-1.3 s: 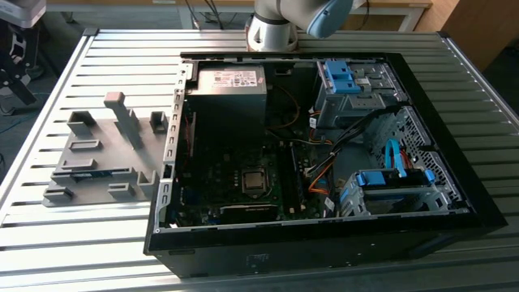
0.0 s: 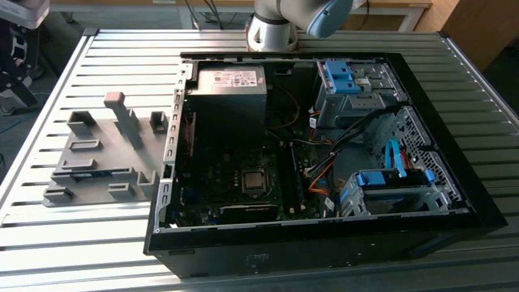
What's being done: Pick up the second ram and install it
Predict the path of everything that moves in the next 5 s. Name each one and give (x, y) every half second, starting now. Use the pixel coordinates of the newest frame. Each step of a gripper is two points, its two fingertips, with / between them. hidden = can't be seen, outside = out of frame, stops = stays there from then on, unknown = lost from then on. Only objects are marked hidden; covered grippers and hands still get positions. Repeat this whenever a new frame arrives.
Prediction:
gripper: (31, 104)/(31, 104) (32, 105)/(32, 105) (33, 106)/(33, 106) (34, 107)/(33, 107) (34, 108)/(34, 108) (35, 109)/(35, 109) (36, 110)/(35, 110) (36, 111)/(36, 111) (37, 111)/(37, 112) stops

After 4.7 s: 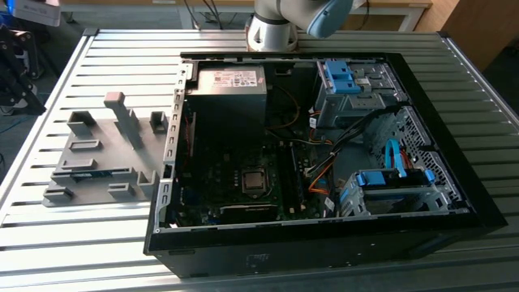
gripper: (39, 113)/(38, 113) (40, 115)/(40, 115) (40, 115)/(40, 115) (42, 116)/(41, 116) (43, 116)/(42, 119) (47, 112)/(38, 124) (51, 111)/(39, 130) (55, 114)/(41, 136) (58, 117)/(44, 140) (61, 120)/(47, 142) (63, 122)/(49, 144)

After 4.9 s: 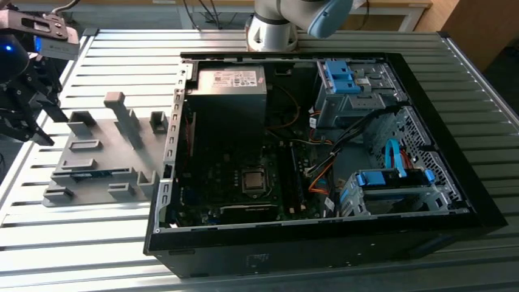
gripper: (62, 122)/(49, 144) (64, 123)/(51, 145) (66, 126)/(53, 148) (69, 130)/(56, 151) (71, 133)/(59, 154) (73, 135)/(62, 156) (75, 137)/(63, 158) (76, 139)/(65, 160) (78, 141)/(66, 162) (79, 143)/(68, 164) (80, 145)/(70, 166)

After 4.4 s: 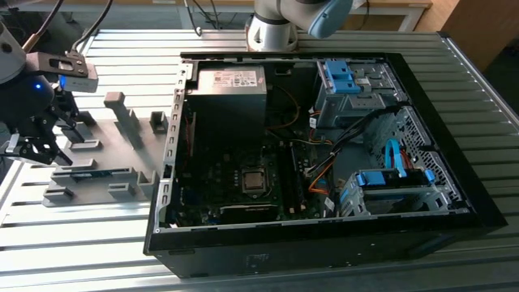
gripper: (79, 143)/(68, 164) (80, 145)/(69, 166) (81, 148)/(72, 166) (81, 151)/(74, 165) (82, 154)/(75, 167) (83, 155)/(77, 169) (85, 157)/(79, 171) (86, 159)/(80, 173) (88, 162)/(82, 175) stops

